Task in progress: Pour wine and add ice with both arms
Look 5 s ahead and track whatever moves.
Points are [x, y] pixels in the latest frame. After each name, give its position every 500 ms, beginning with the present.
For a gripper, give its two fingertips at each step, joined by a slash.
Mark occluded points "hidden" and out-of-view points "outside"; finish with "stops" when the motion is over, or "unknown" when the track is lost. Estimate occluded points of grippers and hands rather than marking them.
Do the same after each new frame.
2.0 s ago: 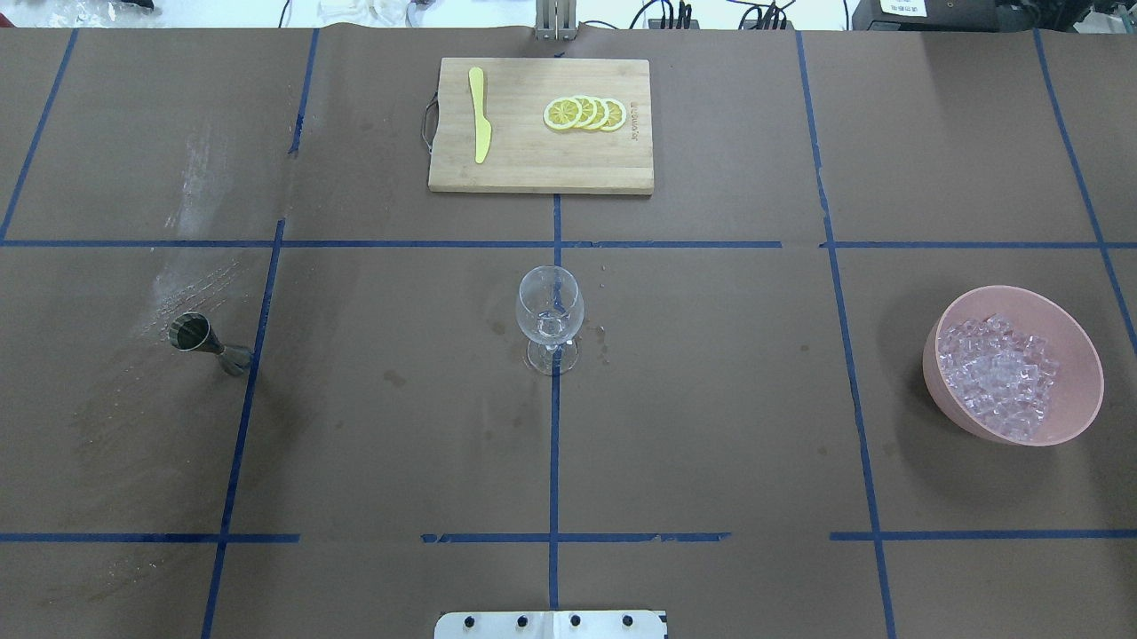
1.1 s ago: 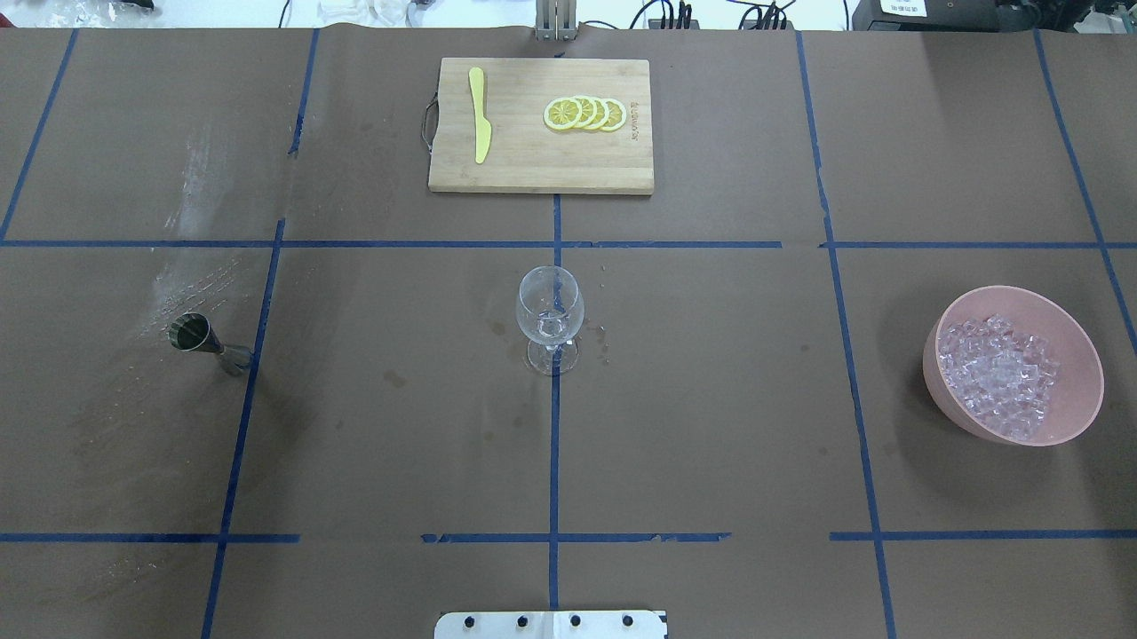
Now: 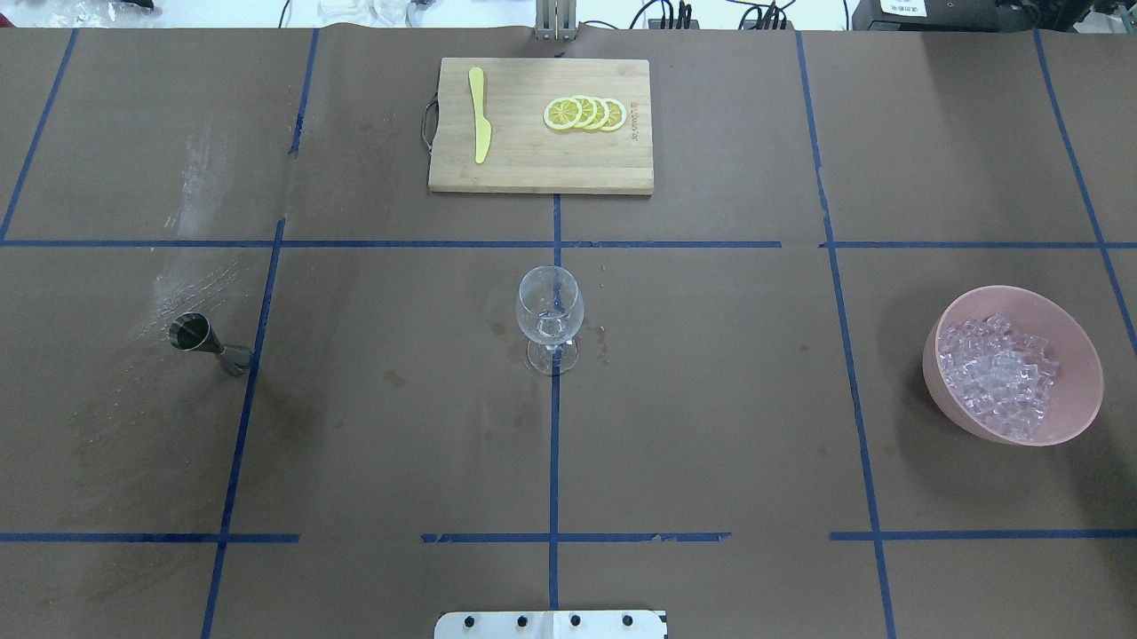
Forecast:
robot's left gripper: outside outside [14, 193]/[78, 215] [75, 259]/[145, 270] [116, 304]/[186, 312] [153, 322]/[223, 329] [171, 335]/[238, 343] [185, 340]/[248, 348] [205, 337]/[236, 341] [210, 336]/[231, 339] [218, 331]/[234, 332]

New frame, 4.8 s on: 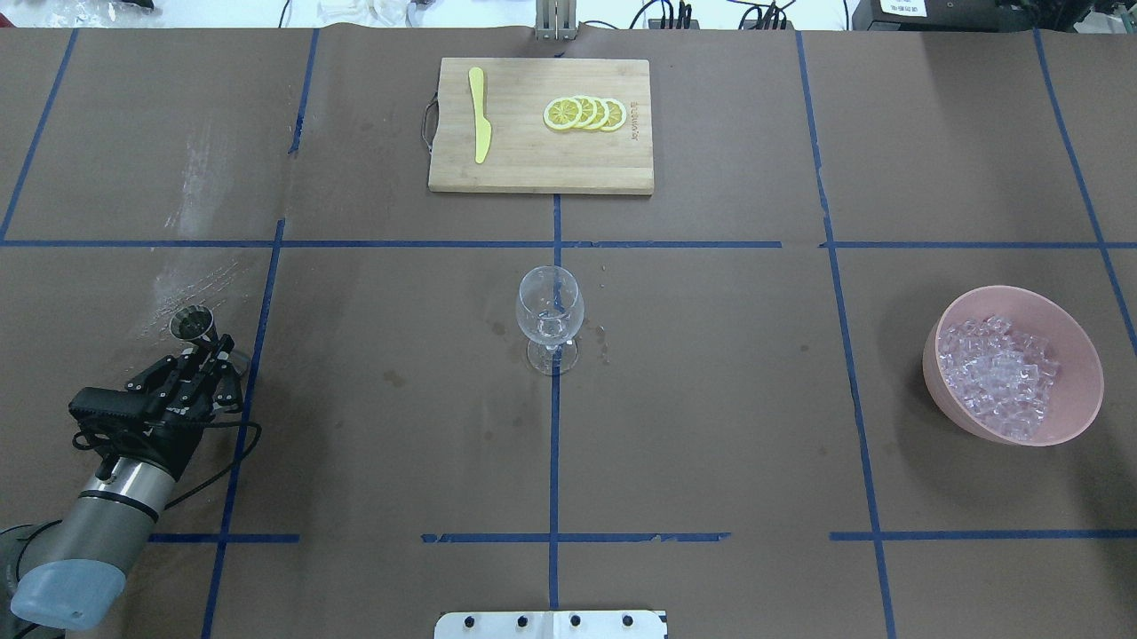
steel jigger: [211, 339] [244, 320] [276, 301] [351, 287] [439, 275] [457, 278] [476, 282] [474, 281] [468, 280] [468, 276] [470, 269]
robot's left gripper: [215, 335]/[231, 336] [224, 323]/[240, 325] [281, 295]/[298, 300] [383, 266]/[401, 274] [438, 264]/[455, 273] [458, 271]/[473, 281] [473, 270]/[485, 282] [469, 263]/[479, 276] [465, 259]/[473, 272] [469, 256]/[474, 269] [470, 246]/[474, 259]

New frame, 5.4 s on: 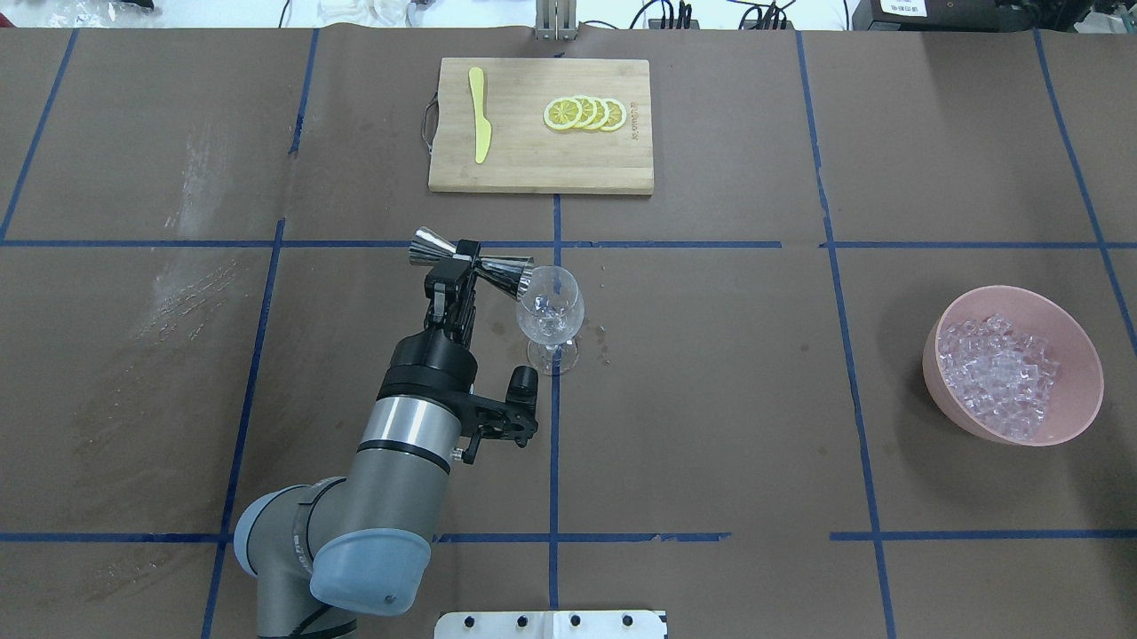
steel jigger: [471, 263] [465, 246] [460, 230] [387, 249] [274, 276] [148, 288] [138, 292] [157, 305] [169, 312] [184, 317] [198, 329]
robot's left gripper: [473, 238]/[474, 251] [474, 219]/[474, 232] [463, 199]/[467, 212] [407, 220]/[419, 233] [270, 259]/[286, 271] [146, 275]/[165, 284] [148, 284]/[166, 292] [169, 303]/[185, 308] [193, 305]/[207, 307] [195, 312]/[210, 314] [205, 325]/[220, 327]

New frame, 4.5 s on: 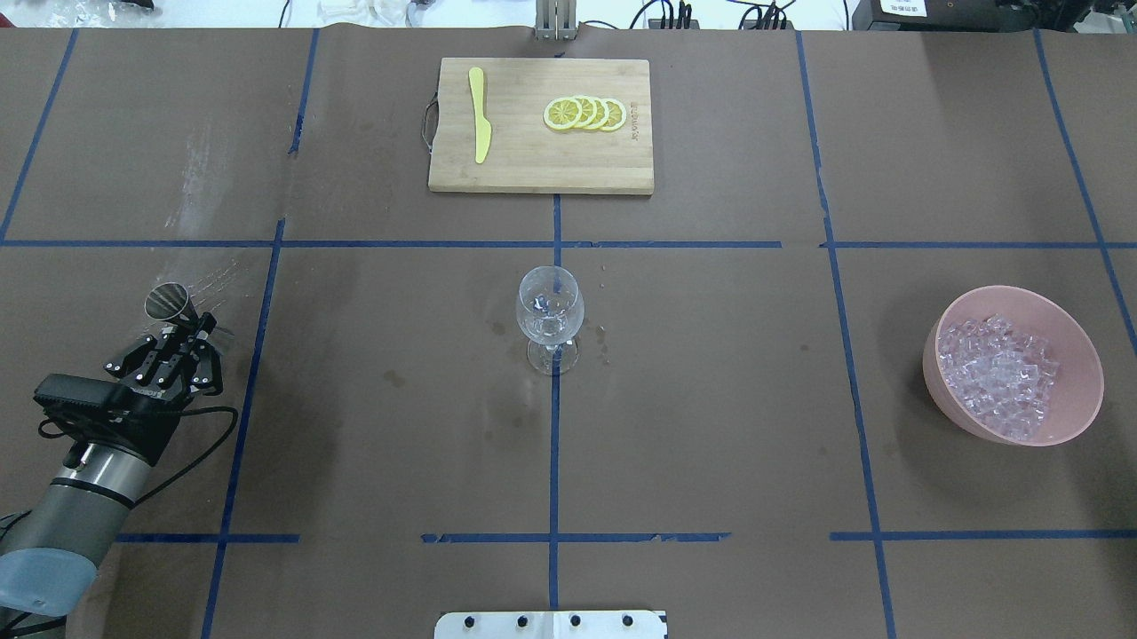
steel jigger: [185, 318] [198, 329] [209, 340] stops
robot's left gripper: [196, 313]/[210, 315] [206, 326]/[220, 328] [218, 334]/[233, 336] [215, 337]/[235, 341] [203, 335]/[238, 341] [158, 321]/[227, 326] [145, 300]/[217, 308] [156, 248]/[226, 267] [114, 170]/[187, 199] outside/[28, 106] outside

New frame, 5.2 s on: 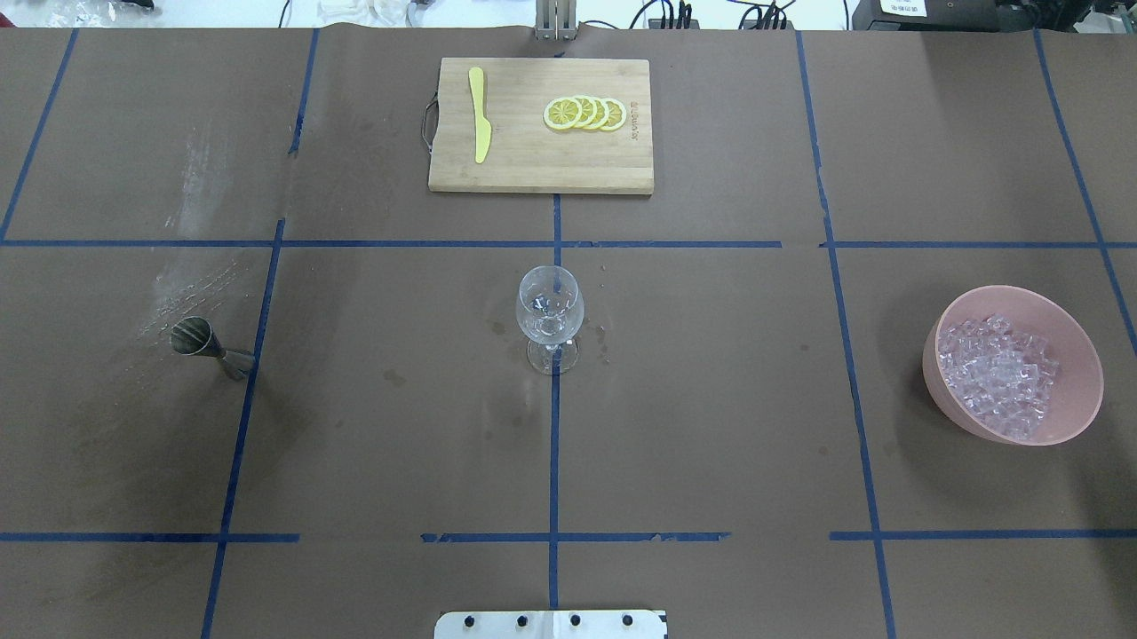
clear ice cube: [997, 380] [997, 380] [997, 380] [997, 380] [997, 380] [994, 378] [976, 366] [931, 337] [805, 291] hidden hidden
robot's right gripper: outside outside [1007, 339]/[1069, 325] [970, 365]/[1027, 353] [982, 379]/[1030, 368] [994, 378]/[1009, 375] [974, 369]/[988, 364] [917, 342]/[932, 337] [786, 306]/[804, 302] [623, 296]/[643, 294] [540, 300]/[561, 298]

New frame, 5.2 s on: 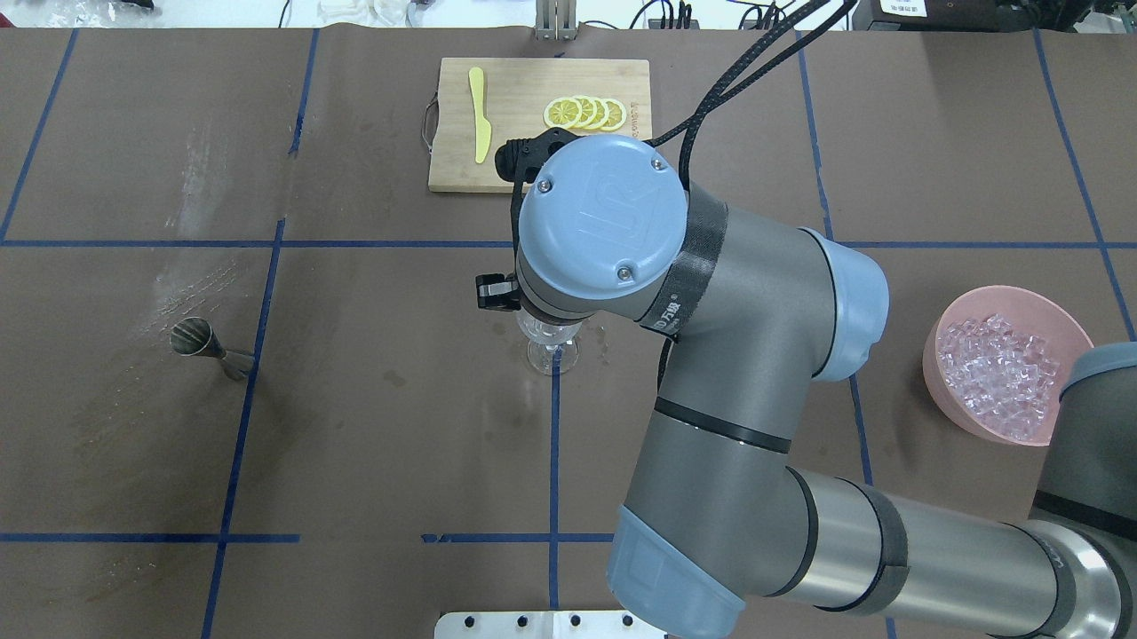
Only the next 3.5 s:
robot's right gripper: [535, 301]/[556, 299] [539, 294]/[562, 292] [514, 296]/[597, 288] [582, 254]/[664, 246] [816, 207]/[890, 188] [1088, 241]/outside outside outside

